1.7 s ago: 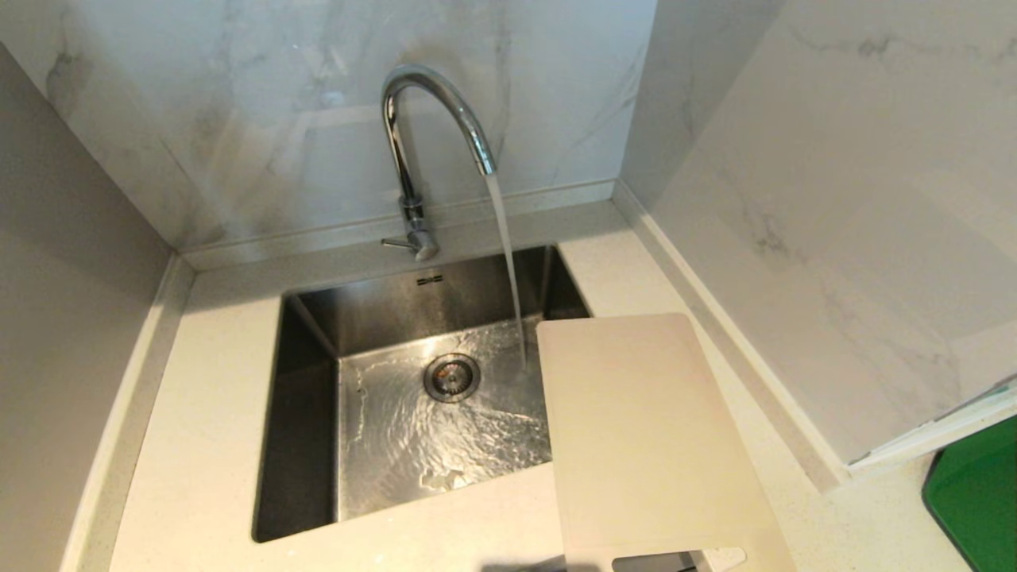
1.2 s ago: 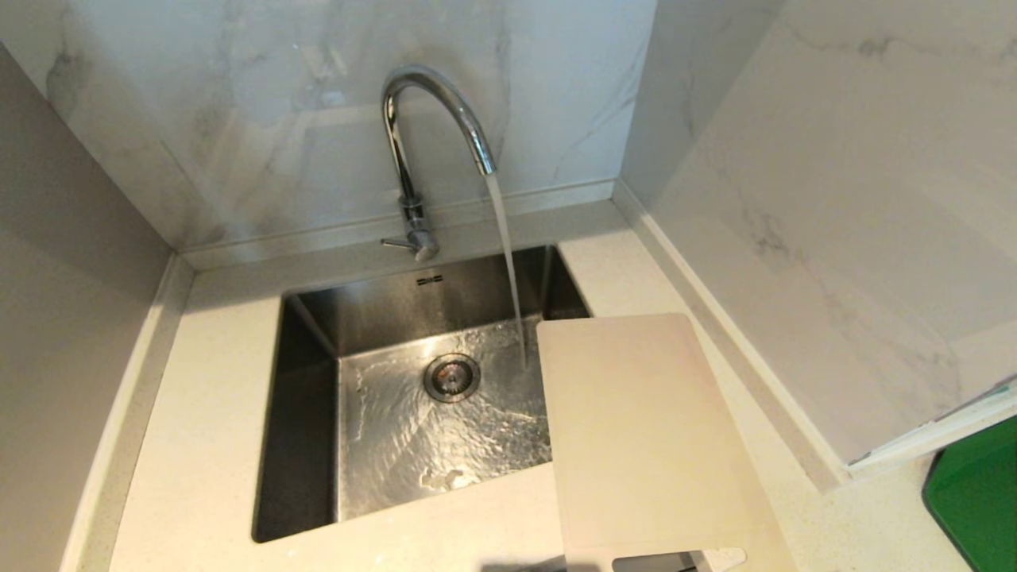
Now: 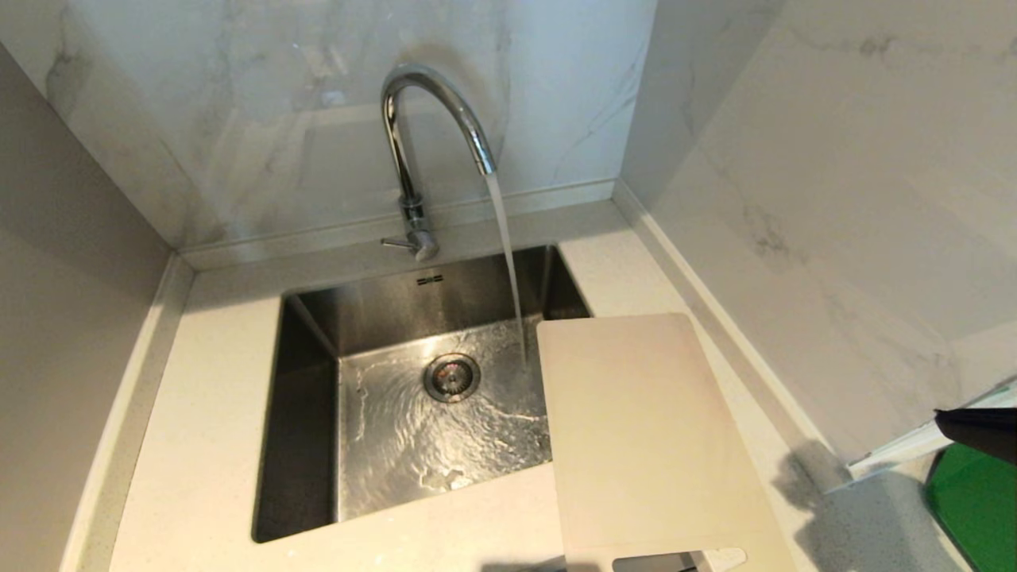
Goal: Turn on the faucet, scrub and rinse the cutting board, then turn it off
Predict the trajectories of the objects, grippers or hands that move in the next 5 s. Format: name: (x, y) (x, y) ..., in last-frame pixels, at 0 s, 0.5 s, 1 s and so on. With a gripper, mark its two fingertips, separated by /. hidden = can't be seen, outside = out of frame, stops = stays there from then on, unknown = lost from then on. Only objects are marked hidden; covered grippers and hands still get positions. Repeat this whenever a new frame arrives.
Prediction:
robot's right gripper: (946, 430)/(948, 428) (911, 426)/(912, 425) (855, 440)/(855, 438) (798, 441)/(798, 439) (763, 508)/(759, 466) outside/(748, 491) outside/(697, 499) outside/(681, 518) outside/(677, 534) outside/(682, 549) outside/(679, 560)

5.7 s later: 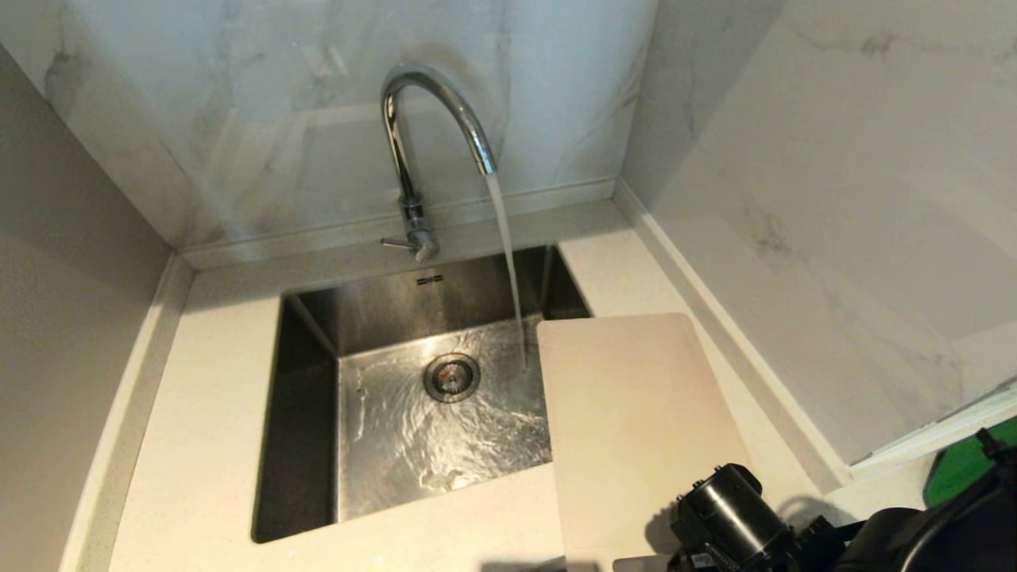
beige cutting board: (651, 454) (651, 453) (651, 451) (651, 450) (652, 451) (653, 453) (650, 456) (644, 459) (642, 459) (660, 453) (682, 444)
robot's right gripper: outside/(678, 570) outside outside/(675, 567) outside/(667, 570) outside outside outside outside outside outside outside/(735, 555)

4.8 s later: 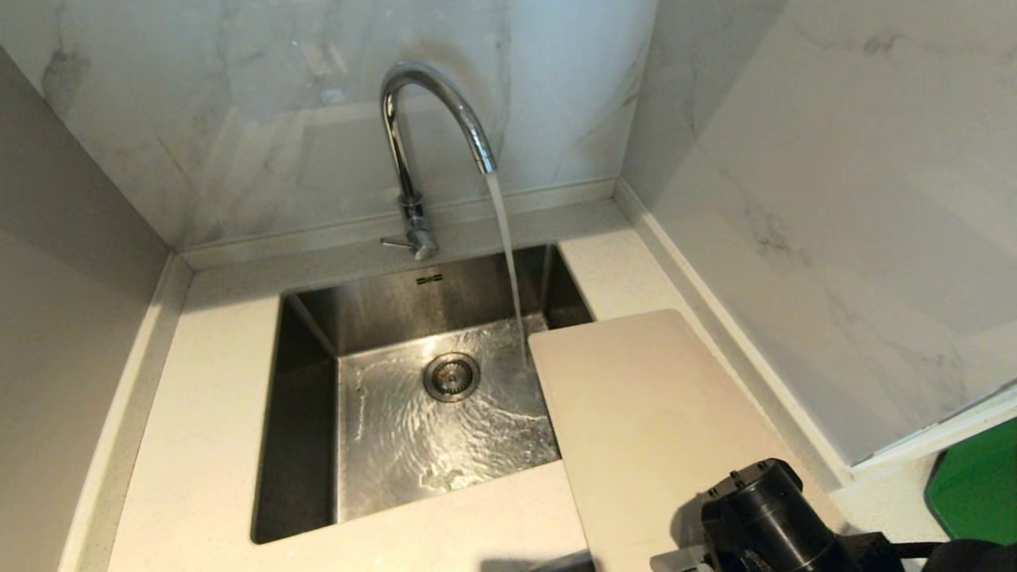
beige cutting board: (675, 450) (692, 436) (702, 429) (705, 419) (689, 405) (636, 415) (583, 424) (533, 434) (516, 442) (538, 441) (536, 390)
robot's right gripper: outside/(718, 565) (756, 538)/(749, 522) (769, 501)/(763, 488) (773, 452)/(768, 441) (762, 429)/(758, 417) (736, 441)/(730, 430) (691, 478)/(684, 468) (658, 442)/(650, 436) (623, 440)/(614, 434) (639, 431)/(630, 427) (625, 367)/(616, 364)

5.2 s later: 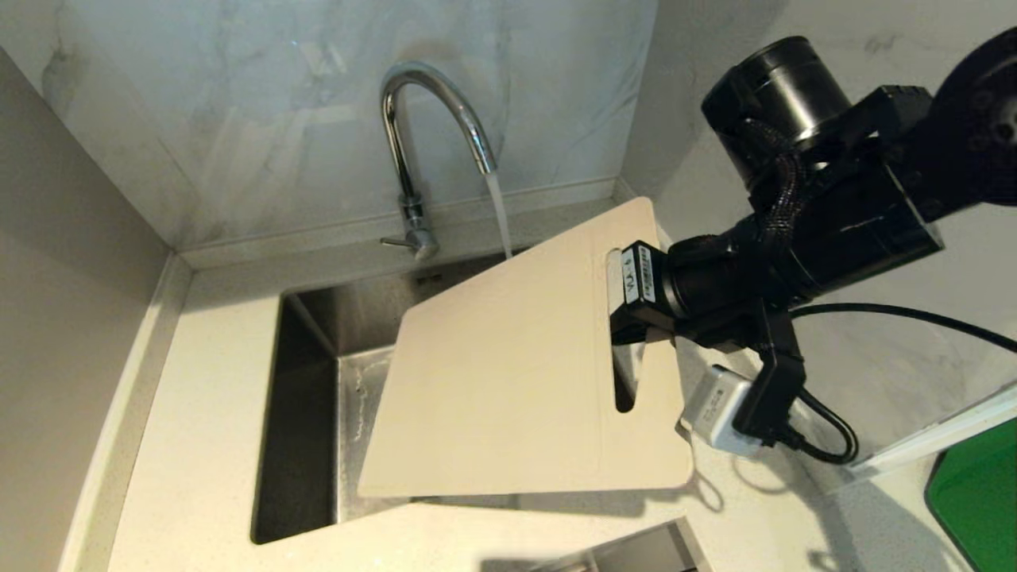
beige cutting board: (536, 370) (526, 326) (520, 322) (512, 321) (513, 320) (511, 318) (503, 316) (500, 320) (497, 323) (492, 328) (486, 349)
robot's right gripper: (612, 341)/(603, 338) (595, 303)/(587, 300) (588, 303)/(581, 300) (578, 302)/(572, 299) (576, 304)/(570, 302) (574, 308)/(568, 305) (567, 302)/(561, 299) (563, 306)/(557, 303) (562, 307)/(557, 304) (557, 312)/(551, 310) (557, 329)/(551, 327)

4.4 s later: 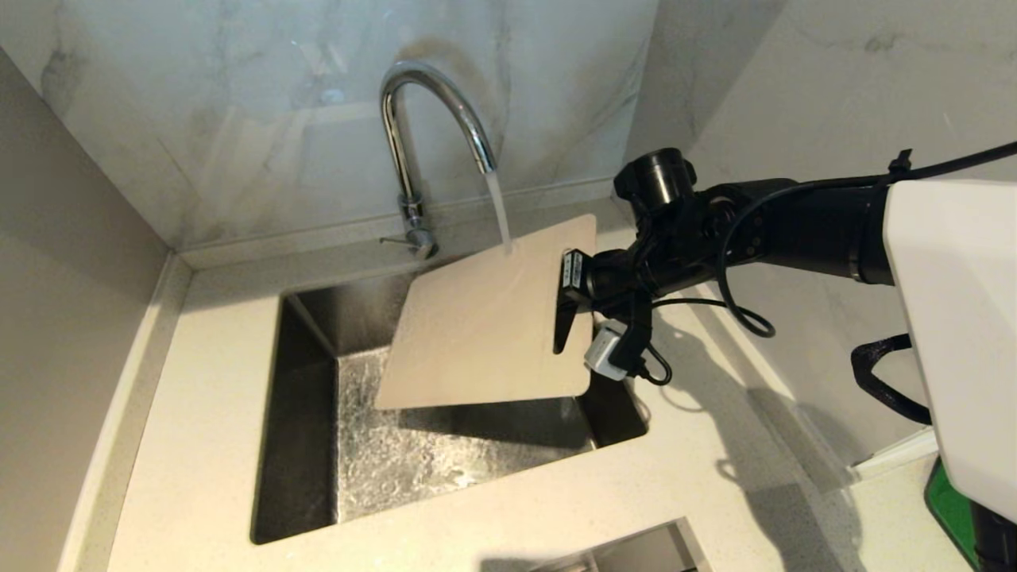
beige cutting board: (494, 324) (485, 345) (493, 362) (498, 372) (502, 380) (504, 386) (503, 387) (500, 385) (499, 386) (490, 394) (452, 424)
yellow and green sponge: hidden hidden hidden hidden hidden hidden hidden hidden hidden (95, 195) (274, 249)
robot's left gripper: outside outside outside outside outside outside outside outside outside (90, 183)/(92, 182) (286, 241)/(287, 239)
robot's right gripper: (558, 309)/(553, 306) (555, 323)/(549, 321) (569, 345)/(562, 343) (573, 349)/(567, 346) (588, 355)/(582, 352) (590, 366)/(584, 363) (590, 366)/(584, 363) (590, 365)/(584, 362) (589, 366)/(584, 363) (581, 372)/(575, 369) (558, 384)/(552, 381)

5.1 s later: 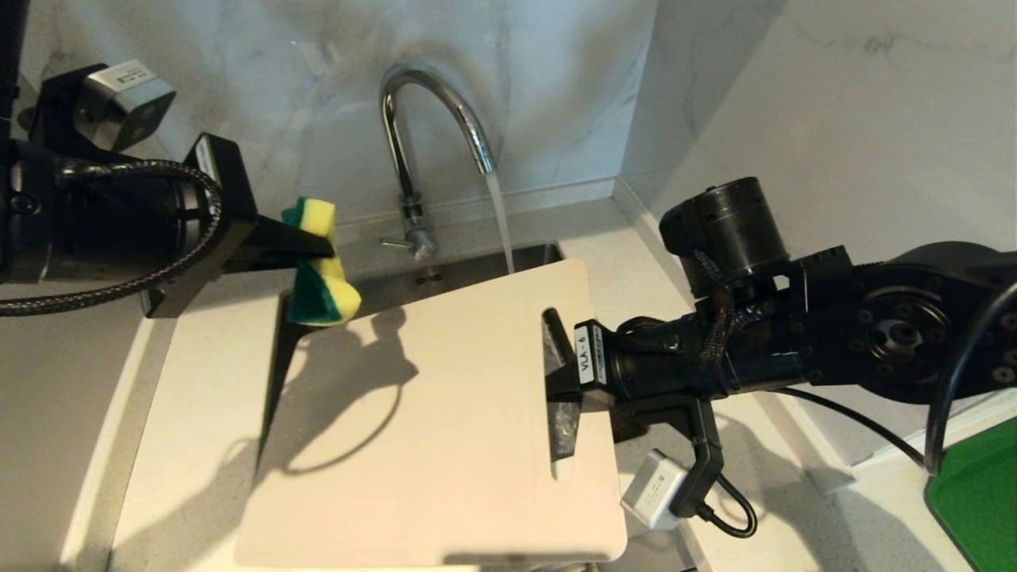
yellow and green sponge: (319, 264) (376, 300) (385, 319) (390, 337) (396, 356) (351, 376) (310, 394) (298, 385) (323, 356) (330, 394) (336, 431)
robot's left gripper: (319, 256)/(320, 254) (378, 292)/(379, 291) (405, 324)/(407, 323) (415, 351)/(417, 350) (388, 353)/(389, 353) (348, 368)/(349, 367) (306, 394)/(308, 394) (288, 383)/(289, 383) (338, 343)/(340, 342) (443, 379)/(444, 379) (397, 428)/(398, 427)

